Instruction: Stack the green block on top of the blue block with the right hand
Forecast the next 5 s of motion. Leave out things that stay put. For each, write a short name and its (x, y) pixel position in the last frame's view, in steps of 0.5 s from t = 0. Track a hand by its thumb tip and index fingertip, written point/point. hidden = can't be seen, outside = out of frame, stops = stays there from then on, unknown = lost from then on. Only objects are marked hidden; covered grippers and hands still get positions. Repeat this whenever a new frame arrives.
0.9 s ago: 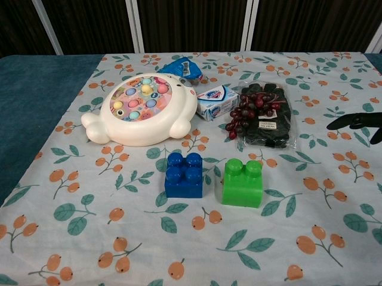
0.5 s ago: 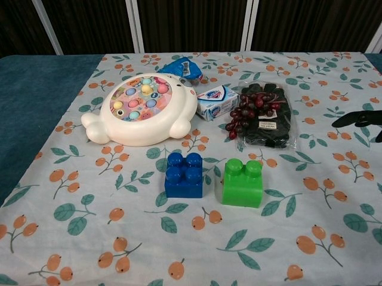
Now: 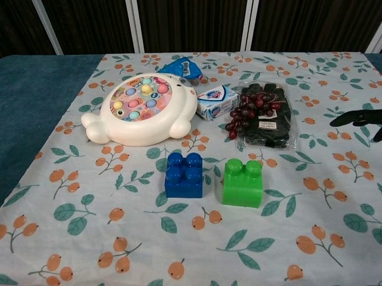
green block: (242, 184) (242, 184) (242, 184) (242, 184) (243, 184) (243, 188) (242, 187) (233, 151) (206, 134) (194, 139) (186, 145)
right robot hand: (381, 195)/(331, 125) (368, 196)/(308, 123) (302, 198)/(254, 124) (263, 199)/(229, 140) (256, 204)/(230, 163) (247, 205)/(227, 170) (241, 202)/(225, 168) (230, 166)/(215, 132) (202, 148)/(189, 114) (189, 153)/(178, 119) (181, 159)/(170, 125)

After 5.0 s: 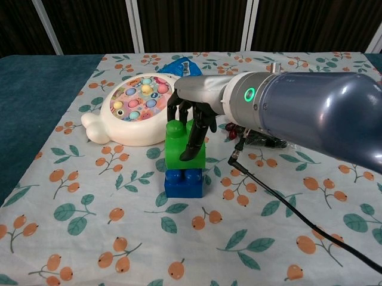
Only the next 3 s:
green block: (186, 145) (182, 145) (187, 147) (191, 150) stops
blue block: (184, 176) (184, 176) (187, 177) (191, 178) stops
right robot hand: (181, 159)/(170, 125) (177, 158)/(167, 124) (183, 159)/(173, 126) (187, 163)/(177, 130) (196, 167)/(172, 111) (212, 155)/(183, 92) (328, 133)/(300, 55)

